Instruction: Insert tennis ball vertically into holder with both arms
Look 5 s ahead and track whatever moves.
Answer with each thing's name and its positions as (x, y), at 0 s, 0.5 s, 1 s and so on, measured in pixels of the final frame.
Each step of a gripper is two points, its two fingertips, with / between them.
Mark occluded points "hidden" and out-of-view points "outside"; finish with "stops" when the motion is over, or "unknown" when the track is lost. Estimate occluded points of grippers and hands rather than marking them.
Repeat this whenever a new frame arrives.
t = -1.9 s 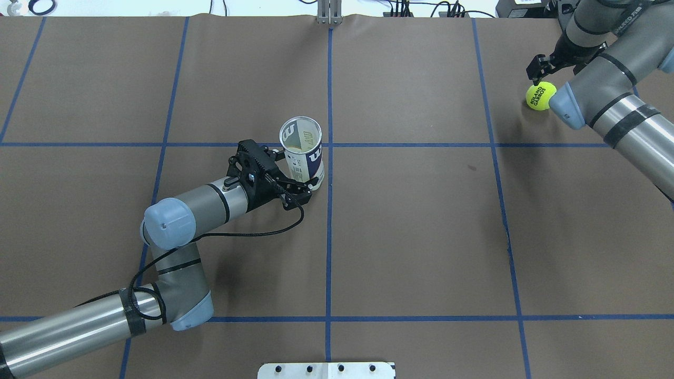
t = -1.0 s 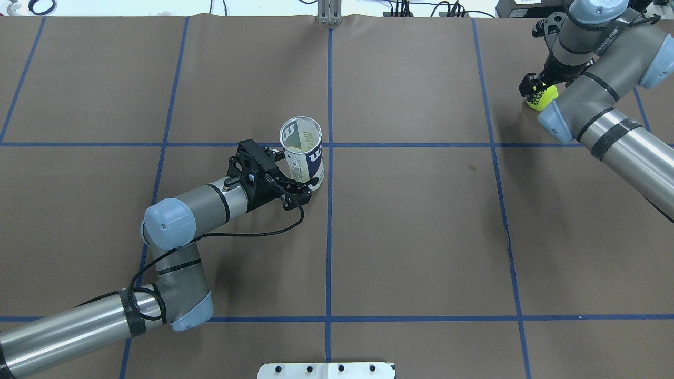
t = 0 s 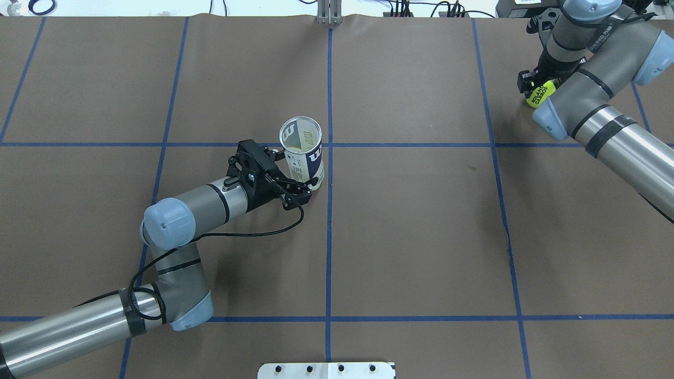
yellow tennis ball: (540, 94) (540, 48) (504, 13) (463, 24) (415, 53) (367, 81) (342, 94) (323, 102) (310, 114) (304, 129) (304, 143)
robot's right gripper: (525, 94)/(551, 88) (525, 48)/(552, 43) (486, 10)/(514, 13) (446, 19)/(474, 25) (398, 48)/(428, 56) (349, 75)/(380, 84) (319, 89)/(351, 99) (305, 93)/(338, 103) (292, 106)/(325, 115) (287, 120)/(320, 127) (284, 122)/(319, 129)

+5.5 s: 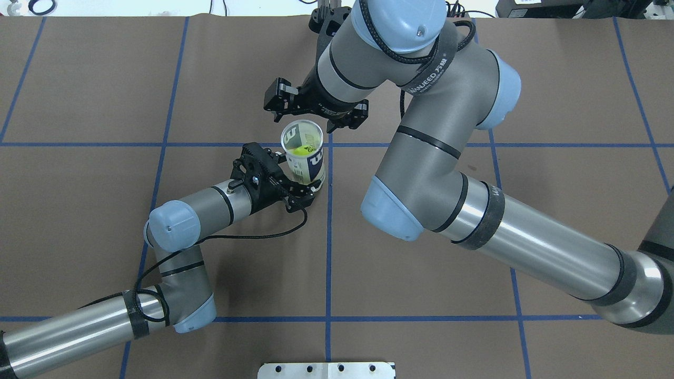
robot's left gripper: (293, 155)/(319, 182) (292, 155)/(317, 182) (277, 160)/(302, 186) (251, 167)/(275, 195) (211, 153)/(235, 182) (130, 100)/(160, 121) (63, 76)/(98, 91) outside/(26, 76) outside outside outside
robot's right gripper: (278, 118)/(326, 128) (280, 115)/(328, 125) (284, 105)/(332, 117) (290, 100)/(338, 112) (342, 71)/(388, 87) (446, 32)/(488, 49) (550, 54)/(589, 58) (627, 89)/(667, 80) (661, 112)/outside (662, 112)/outside outside

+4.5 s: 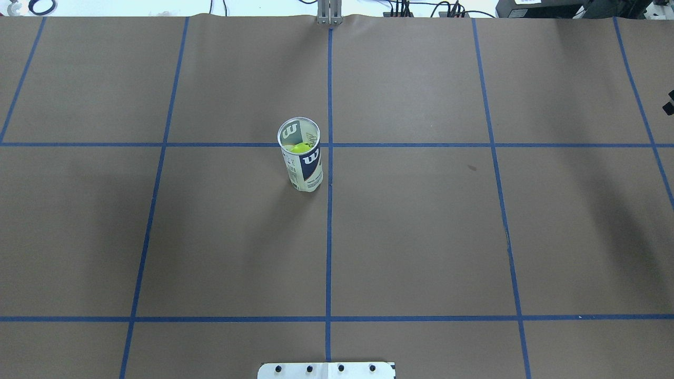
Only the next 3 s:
robot's right gripper: (664, 112)/outside outside outside outside outside stops

